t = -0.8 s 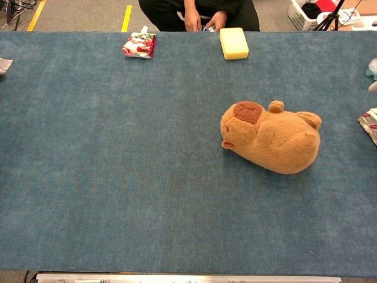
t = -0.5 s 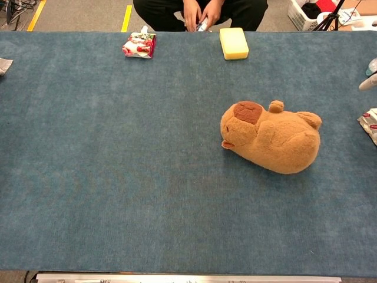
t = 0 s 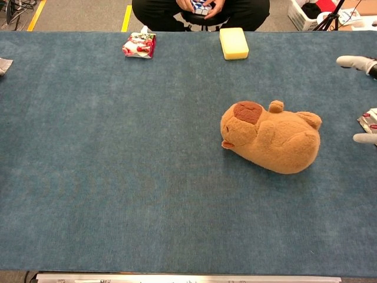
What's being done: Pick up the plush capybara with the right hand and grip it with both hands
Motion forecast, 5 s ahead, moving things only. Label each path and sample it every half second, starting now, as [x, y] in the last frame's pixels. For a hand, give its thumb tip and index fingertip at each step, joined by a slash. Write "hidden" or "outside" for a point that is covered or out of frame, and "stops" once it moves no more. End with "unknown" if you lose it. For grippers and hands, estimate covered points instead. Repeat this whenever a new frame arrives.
brown plush capybara: [272, 137] [272, 137] [272, 138] [272, 138] [273, 137] [274, 123] [260, 106] [232, 101] [211, 102] [198, 101] [190, 100]
blue and white puzzle cube: [201, 6] [201, 15] [201, 17] stops
left robot hand: outside outside outside outside outside outside outside [42, 104]/[37, 73] [91, 83]/[92, 60] [120, 86]/[123, 63] [134, 99]/[136, 66]
right robot hand: [354, 138]/[338, 61] [336, 162]/[303, 97] [319, 167]/[287, 109] [305, 169]/[275, 120] [305, 164]/[279, 124] [306, 151]/[280, 110] [297, 134]/[266, 93] [273, 127]/[238, 89] [253, 126]/[216, 91] [241, 124]/[204, 90] [233, 123]/[196, 89]
human hand on the left: [195, 4]/[194, 11] [196, 6]/[193, 14] [196, 9]/[193, 17] [196, 11]/[193, 19] stops
human hand on the right: [204, 5]/[205, 18] [203, 12]/[203, 25] [203, 15]/[204, 27] stops

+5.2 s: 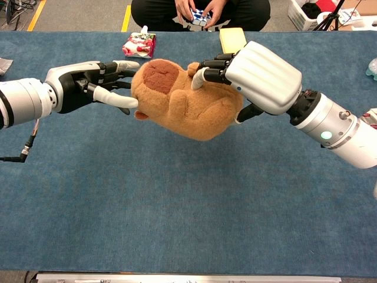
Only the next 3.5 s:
brown plush capybara: [188, 100] [180, 102] [179, 103] [179, 102] [175, 101] [172, 99] [166, 96] [159, 96]
left robot hand: [137, 103]/[138, 65] [141, 104]/[138, 70] [145, 102]/[143, 71] [152, 102]/[148, 71] [152, 97]/[146, 70] [149, 91]/[141, 68] [141, 84]/[132, 65] [134, 84]/[124, 65]
right robot hand: [230, 123]/[194, 88] [221, 125]/[186, 91] [221, 126]/[186, 93] [218, 123]/[183, 91] [215, 122]/[180, 90] [213, 122]/[179, 89] [206, 125]/[162, 71] [207, 127]/[162, 63]

